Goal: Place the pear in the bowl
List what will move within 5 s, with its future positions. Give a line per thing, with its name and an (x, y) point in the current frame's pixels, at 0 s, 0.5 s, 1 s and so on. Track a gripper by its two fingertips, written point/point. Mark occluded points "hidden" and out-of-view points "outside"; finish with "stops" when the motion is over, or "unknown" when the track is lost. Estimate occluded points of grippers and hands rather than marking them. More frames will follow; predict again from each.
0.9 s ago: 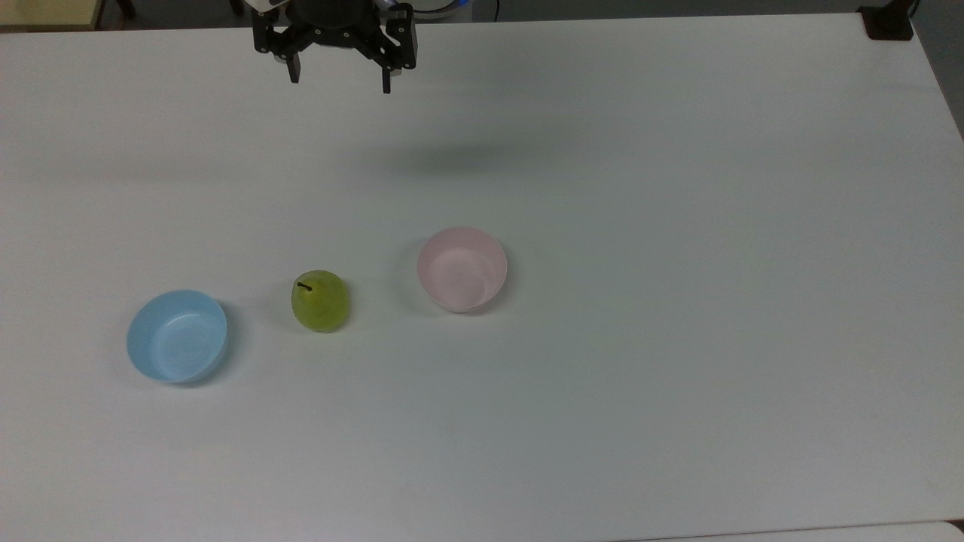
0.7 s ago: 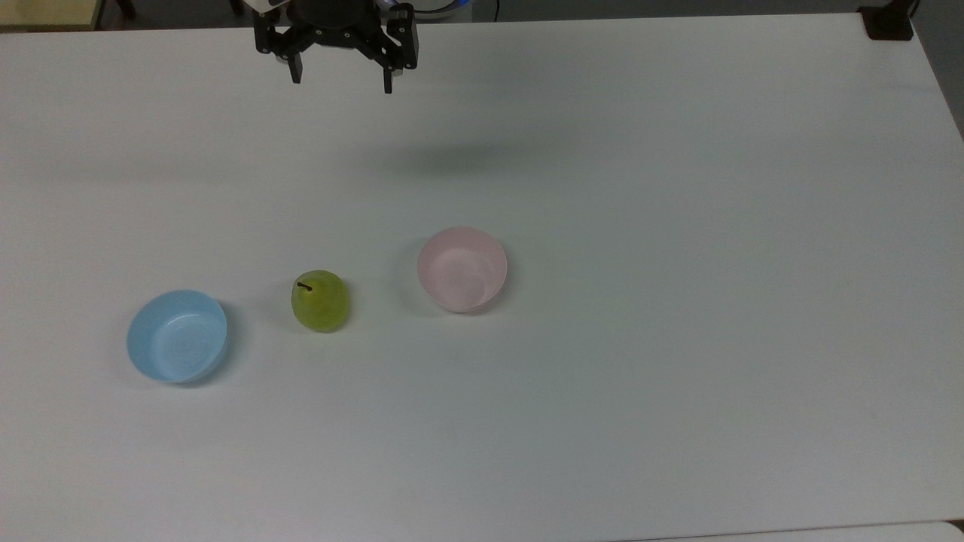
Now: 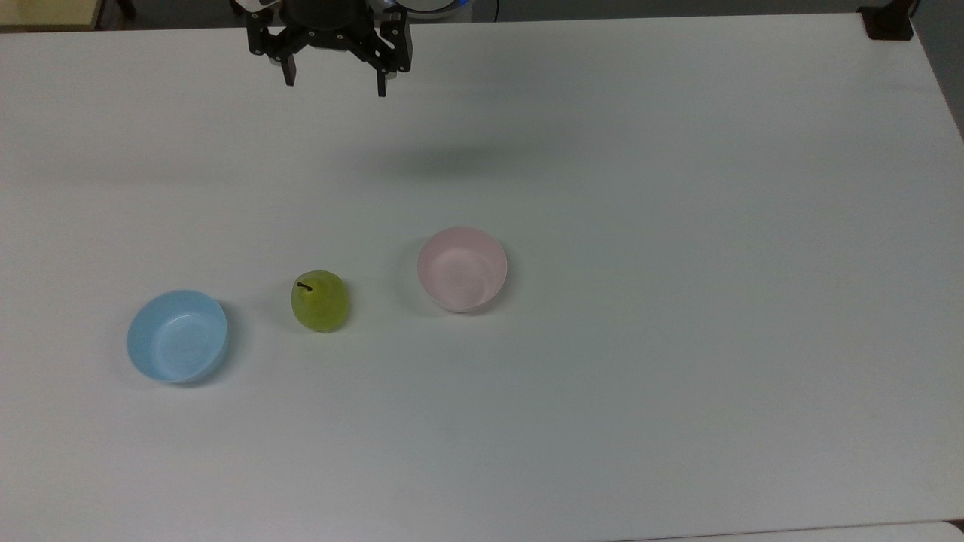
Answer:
green pear: (321, 301) (321, 301) (321, 301) (321, 301) (321, 301) (318, 301) (310, 304) (307, 246) (420, 233) (437, 247) (449, 260)
black robot gripper: (291, 84)/(383, 96) (258, 127)/(350, 130) (250, 190)/(337, 191) (258, 248)/(340, 248) (267, 283)/(344, 283) (276, 301)/(342, 300) (280, 304)/(334, 304) (274, 247)/(334, 247) (389, 233)/(445, 234) (409, 247)/(463, 249) (421, 261)/(474, 262)

